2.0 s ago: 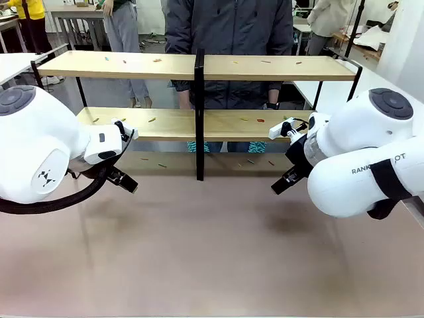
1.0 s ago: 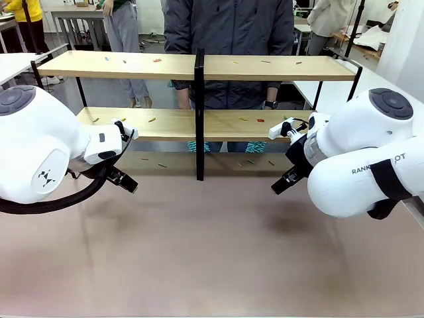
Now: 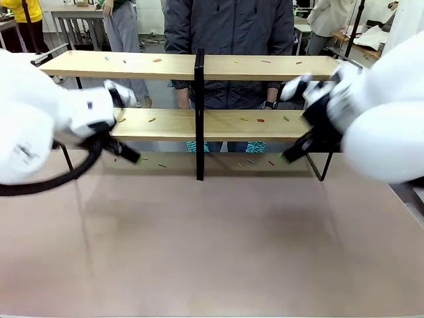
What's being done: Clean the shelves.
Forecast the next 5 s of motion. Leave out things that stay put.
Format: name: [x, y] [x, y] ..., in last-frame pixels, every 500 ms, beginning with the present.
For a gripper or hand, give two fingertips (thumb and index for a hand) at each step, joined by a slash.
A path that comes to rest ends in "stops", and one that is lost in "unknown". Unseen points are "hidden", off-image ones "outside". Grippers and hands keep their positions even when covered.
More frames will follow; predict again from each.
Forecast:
turquoise microfiber duster: [260, 131] hidden hidden hidden hidden hidden hidden [252, 1] [258, 2] [265, 5] [268, 10]
hand on the right: [264, 120]/[267, 126] [265, 102]/[268, 107] [267, 72]/[271, 76] [268, 42]/[273, 44] [270, 12]/[276, 13] [267, 0]/[274, 0] [261, 1]/[268, 0] [256, 1]/[262, 0] [253, 9]/[262, 7] [250, 17]/[261, 15] [253, 26]/[262, 23]
robot's left gripper: [133, 168]/[111, 154] [85, 102]/[60, 84] [68, 84]/[49, 78] [67, 85]/[40, 79] [110, 103]/[72, 89] [110, 85]/[72, 75] [112, 75]/[73, 67] [112, 80]/[74, 71] [113, 84]/[75, 74] [114, 88]/[76, 78] [114, 88]/[76, 78]
robot's right gripper: [299, 147]/[275, 163] [332, 111]/[306, 127] [332, 111]/[306, 127] [332, 111]/[306, 127] [369, 92]/[341, 108] [336, 110]/[303, 110] [333, 99]/[300, 98] [334, 100]/[300, 99] [335, 98]/[301, 97] [334, 96]/[299, 93] [335, 90]/[290, 83]

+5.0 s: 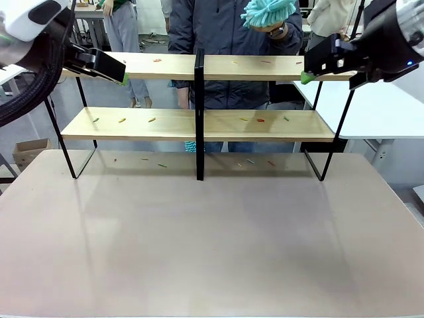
turquoise microfiber duster: [268, 10] [270, 16] [269, 17] [269, 18] [268, 19] [268, 19] [271, 21] [272, 20] [273, 19] [277, 18] [283, 17]
hand on the right: [253, 26]/[262, 23] [261, 32]/[270, 29] [262, 33]/[271, 31] [262, 34]/[272, 31] [262, 34]/[272, 31] [262, 34]/[272, 32] outside outside outside outside outside
robot's right gripper: [335, 90]/[290, 83] [331, 89]/[284, 85] [333, 62]/[285, 65] [331, 62]/[284, 66] [332, 64]/[285, 68] [344, 56]/[317, 36] [315, 58]/[294, 27] [276, 52]/[262, 18] [275, 41]/[269, 25] [277, 41]/[275, 37] [275, 44]/[273, 39]

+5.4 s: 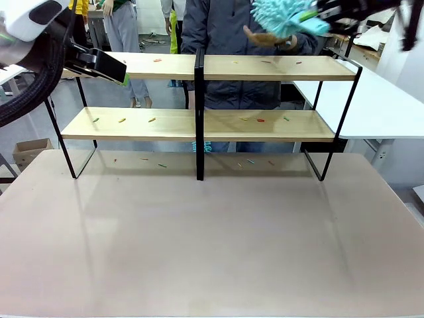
turquoise microfiber duster: [288, 16] hidden hidden hidden hidden hidden hidden hidden [421, 76] [421, 101] [421, 132]
turquoise microfiber duster: [201, 133] [199, 139] [198, 145] [211, 135] [224, 125] hidden hidden hidden [220, 140] [233, 140] [250, 140]
hand on the left: [198, 121]/[195, 126] [196, 133]/[192, 139] [193, 146]/[189, 151] [203, 130]/[200, 135] [216, 113]/[213, 119] [223, 116]/[219, 122] [227, 113]/[222, 119] [231, 111]/[225, 117] [234, 108]/[228, 114] [244, 107]/[237, 113] [255, 106]/[248, 112]
hand on the right: [244, 27]/[254, 42] [255, 82]/[262, 92] [265, 136]/[269, 142] [250, 129]/[252, 135] [238, 113]/[239, 119] [258, 118]/[261, 124] [267, 119]/[270, 125] [276, 120]/[279, 126] [285, 120]/[288, 126] outside outside
robot's right gripper: [295, 36]/[293, 31] outside outside outside outside outside outside outside outside outside outside

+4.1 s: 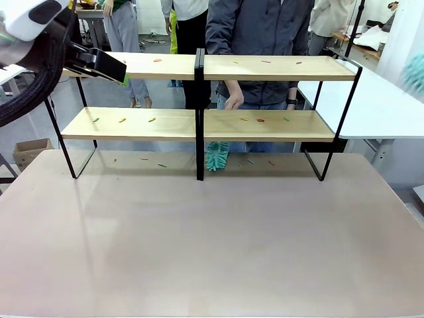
turquoise microfiber duster: [421, 76] [421, 107] [421, 138] [421, 169] [421, 200] [419, 222] [413, 207] [400, 195] [363, 160] [339, 152] [293, 131]
turquoise microfiber duster: [220, 140] [237, 140] [253, 140] [270, 140] [286, 140] [300, 140] [299, 134] [277, 129] [212, 136] [194, 140] hidden
small blue clip: [250, 161] hidden hidden hidden hidden hidden hidden [318, 161] hidden hidden [318, 161]
small red clip: [271, 163] hidden hidden hidden hidden hidden hidden [322, 164] hidden hidden [322, 164]
hand on the left: [235, 107]/[229, 114] [246, 107]/[240, 113] [257, 106]/[251, 112] [267, 105]/[262, 111] [278, 105]/[273, 110] [285, 103]/[280, 109] [275, 96]/[271, 106] [249, 99]/[247, 109] [204, 115]/[201, 121] [193, 129]/[190, 136] [191, 147]/[186, 152]
hand on the right: [287, 121]/[290, 127] outside outside outside outside outside [285, 120]/[288, 126] [285, 120]/[287, 126] [283, 121]/[286, 127] [272, 130]/[274, 137] [267, 148]/[270, 153]
robot's right gripper: outside outside outside outside outside outside outside outside [411, 183]/[408, 180] [389, 178]/[387, 176] [312, 150]/[309, 148]

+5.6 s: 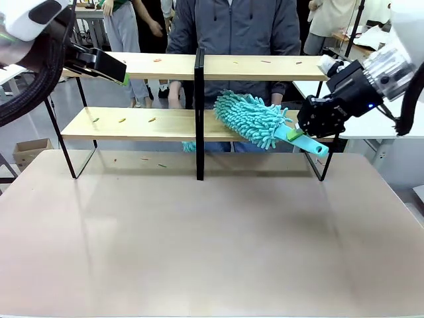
turquoise microfiber duster: [269, 126] [275, 124] [302, 122] [321, 127] [327, 136] [333, 146] [401, 185] hidden hidden hidden hidden
turquoise microfiber duster: [185, 136] [181, 120] [178, 131] [160, 143] [128, 144] [96, 144] [114, 138] [160, 133] [195, 136] hidden hidden
small red clip: [144, 159] [144, 159] [144, 159] hidden hidden hidden hidden [74, 157] stops
hand on the left: [180, 111]/[175, 117] [168, 91]/[163, 98] [177, 98]/[170, 102] [175, 108]/[168, 110] [159, 110]/[152, 112] [143, 111]/[136, 114] [153, 111]/[145, 113] [184, 118]/[178, 122] [194, 128]/[190, 133] [194, 143]/[190, 148] [193, 145]/[188, 151]
hand on the right: [271, 129]/[273, 135] [269, 120]/[271, 127] [264, 117]/[266, 123] [262, 117]/[265, 123] [264, 118]/[267, 124] [266, 118]/[268, 124] [264, 118]/[266, 124] [264, 123]/[266, 130] [271, 137]/[267, 145] [272, 143]/[270, 149] [272, 145]/[272, 151]
robot's right gripper: [284, 145]/[281, 143] [285, 147]/[282, 145] [311, 146]/[307, 144] [342, 137]/[338, 136] [330, 143]/[325, 142] [351, 164]/[349, 162] outside outside outside stops

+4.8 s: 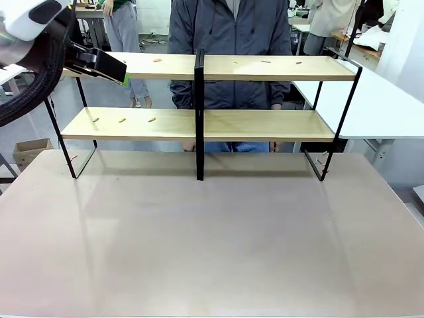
turquoise microfiber duster: hidden [417, 26] [338, 133] [300, 81] [324, 68] [401, 143] [406, 176] [396, 186] [370, 142] [335, 63] [313, 45]
turquoise microfiber duster: hidden [192, 140] hidden hidden [162, 34] [136, 37] [98, 37] [55, 68] [68, 64] [122, 23] [163, 84]
small red clip: [157, 60] [157, 60] [157, 60] [157, 60] [155, 61] hidden hidden [104, 184] stops
hand on the left: [193, 148]/[187, 152] [193, 142]/[189, 149] [167, 54]/[161, 56] [162, 34]/[156, 37] [159, 19]/[153, 21] [141, 13]/[131, 10] [104, 15]/[93, 10] [80, 26]/[71, 24] [88, 33]/[80, 31] [110, 32]/[101, 29] [155, 91]/[149, 95]
hand on the right: [272, 146]/[273, 152] [272, 144]/[270, 150] outside outside [271, 136]/[265, 144] [269, 137]/[264, 145] [266, 139]/[261, 146] [265, 138]/[261, 146] [265, 138]/[261, 145] stops
robot's right gripper: outside outside [385, 160]/[387, 160] [332, 92]/[329, 92] [364, 88]/[364, 86] outside outside outside [398, 169]/[397, 169] [361, 84]/[359, 83] [326, 45]/[323, 44]

